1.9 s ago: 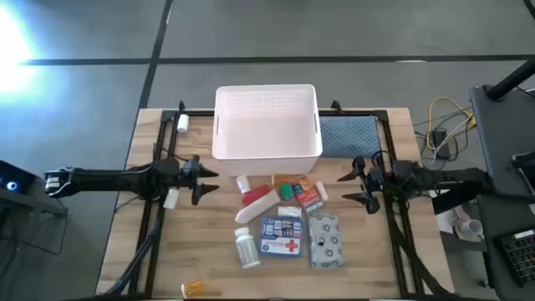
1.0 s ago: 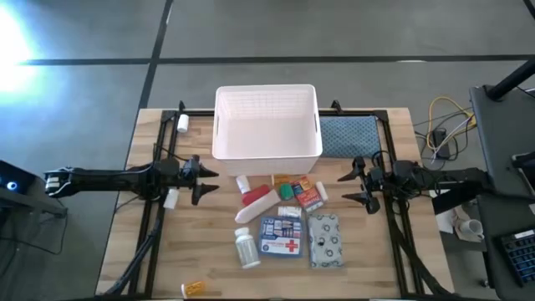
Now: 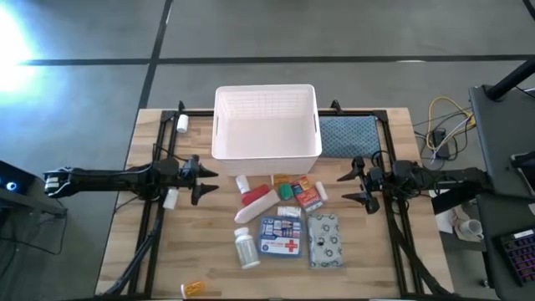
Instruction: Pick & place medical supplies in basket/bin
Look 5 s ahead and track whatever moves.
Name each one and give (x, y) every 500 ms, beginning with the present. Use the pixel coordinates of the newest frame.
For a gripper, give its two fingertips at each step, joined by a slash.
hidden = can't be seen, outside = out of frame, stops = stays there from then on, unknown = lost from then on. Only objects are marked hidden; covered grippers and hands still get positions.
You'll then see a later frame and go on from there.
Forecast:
orange pill bottle: (193, 289) (193, 289) (193, 289) (193, 289) (193, 289) (193, 289) (193, 289) (193, 289) (195, 289) (196, 289) (194, 277)
robot's left gripper: (218, 178)/(219, 188) (218, 178)/(219, 188) (218, 178)/(219, 188) (218, 177)/(219, 188) (216, 182)/(220, 177) (196, 201)/(202, 207) (189, 234)/(192, 246) (195, 263)/(198, 278) (191, 275)/(194, 294) (194, 276)/(197, 295) (189, 268)/(193, 285)
robot's right gripper: (341, 195)/(337, 182) (341, 196)/(337, 181) (342, 195)/(337, 182) (339, 186)/(337, 174) (338, 182)/(337, 169) stops

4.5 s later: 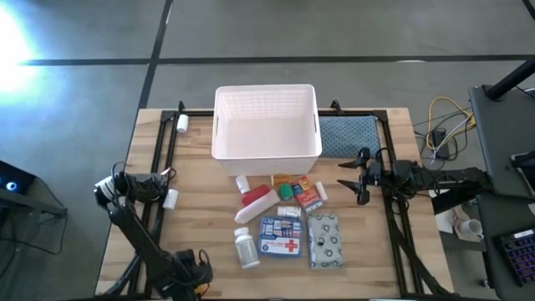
orange pill bottle: (196, 289) (194, 277) (191, 264) (189, 252) (231, 166) (246, 125) (253, 145) (254, 150) stops
robot's left gripper: (194, 276)/(197, 295) (189, 268)/(193, 285) (185, 274)/(187, 283) (196, 239)/(200, 249) (239, 158)/(242, 162) (250, 116)/(257, 122) (236, 105)/(248, 117) (181, 113)/(197, 119) (179, 121)/(193, 124) (185, 119)/(198, 115) (180, 121)/(193, 120)
robot's right gripper: (337, 180)/(338, 166) (337, 180)/(338, 167) (337, 179)/(338, 166) (337, 178)/(338, 165) (337, 178)/(338, 165) (337, 176)/(338, 164) (340, 170)/(341, 159) (341, 157)/(346, 147) stops

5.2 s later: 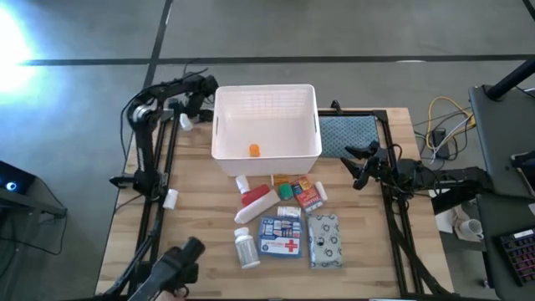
small white pill bottle: (186, 122) (185, 123) (185, 123) (187, 118) (188, 107) (202, 84) (242, 111) hidden hidden hidden hidden
robot's left gripper: (178, 119)/(191, 123) (179, 117)/(192, 122) (178, 120)/(191, 124) (184, 122)/(193, 124) (184, 106)/(193, 107) (198, 64)/(206, 63) (244, 115)/(251, 119) (251, 113)/(259, 124) (243, 122)/(251, 135) (237, 127)/(245, 141) (229, 128)/(237, 142)
robot's right gripper: (341, 158)/(344, 149) (341, 158)/(345, 149) (341, 158)/(345, 149) (340, 158)/(345, 148) (341, 155)/(346, 146) (341, 155)/(346, 146) (341, 155)/(346, 146) (342, 159)/(341, 155) (331, 179)/(333, 178) (325, 184)/(329, 183) (318, 196)/(324, 194)

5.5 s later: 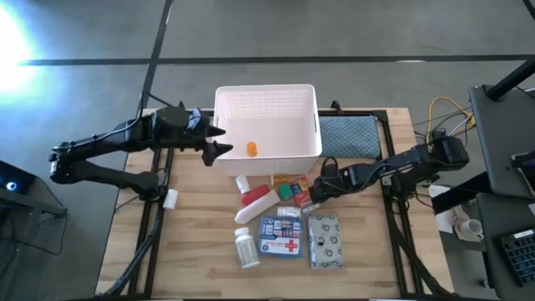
small white tube: hidden (308, 166) (281, 119) (278, 139) (278, 139) (278, 139) (278, 139) (278, 139) (278, 139) (280, 138) hidden
robot's left gripper: (226, 133)/(233, 146) (224, 134)/(231, 147) (194, 150)/(208, 159) (180, 167)/(198, 172) (168, 188)/(185, 197) (167, 200)/(182, 209) (167, 198)/(184, 205) (183, 203)/(199, 211) (189, 189)/(205, 196) (200, 175)/(215, 184) (202, 162)/(210, 177)
robot's right gripper: (322, 192)/(325, 191) (310, 170)/(311, 168) (285, 121)/(292, 114) (281, 114)/(292, 100) (286, 114)/(297, 101) (288, 117)/(298, 104) (288, 117)/(298, 105) (288, 117)/(298, 105) (289, 118)/(298, 106) (291, 120)/(300, 109) (290, 121)/(300, 111)

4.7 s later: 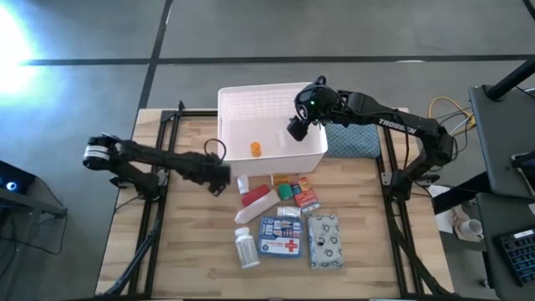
orange pill bottle: (256, 149) hidden (257, 128) (258, 128) stops
small white tube: (282, 138) hidden (283, 124) stops
small white pill bottle: (243, 184) (242, 185) (236, 186) (233, 186) (233, 186) (234, 186) (234, 186) (232, 187) (232, 187) (233, 187) (235, 193)
robot's left gripper: (200, 168)/(213, 180) (204, 161)/(211, 176) (205, 163)/(213, 178) (206, 177)/(213, 193) (211, 165)/(215, 182) (209, 164)/(223, 172) (214, 172)/(222, 186) (215, 160)/(222, 176) (216, 154)/(221, 170) (222, 159)/(225, 176) (227, 176)/(229, 192)
robot's right gripper: (291, 120)/(301, 109) (289, 122)/(299, 112) (289, 123)/(299, 113) (289, 123)/(299, 114) (289, 123)/(299, 114) (288, 127)/(297, 118) (289, 129)/(298, 119) (289, 128)/(298, 119) stops

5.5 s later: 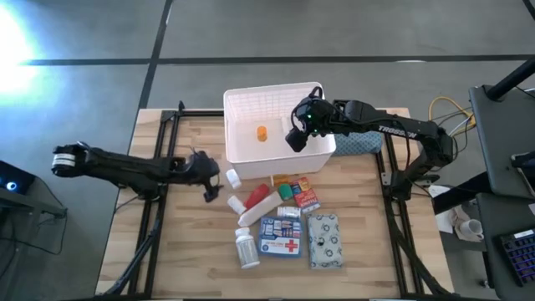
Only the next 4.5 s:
small white pill bottle: (233, 178) (235, 183) (236, 188) (238, 192) (242, 195) (243, 191) (243, 189) (235, 186) stops
small white pill bottle: (237, 205) (235, 208) (234, 211) (233, 213) (232, 216) (232, 215) (228, 222) (227, 225) (231, 218) (236, 206)
robot's left gripper: (219, 169)/(224, 185) (225, 166)/(233, 180) (229, 175)/(236, 190) (215, 191)/(222, 205) (230, 184)/(239, 196) (233, 188)/(245, 200) (230, 198)/(235, 203) (228, 201)/(229, 202) (225, 183)/(230, 195) (230, 175)/(233, 191)

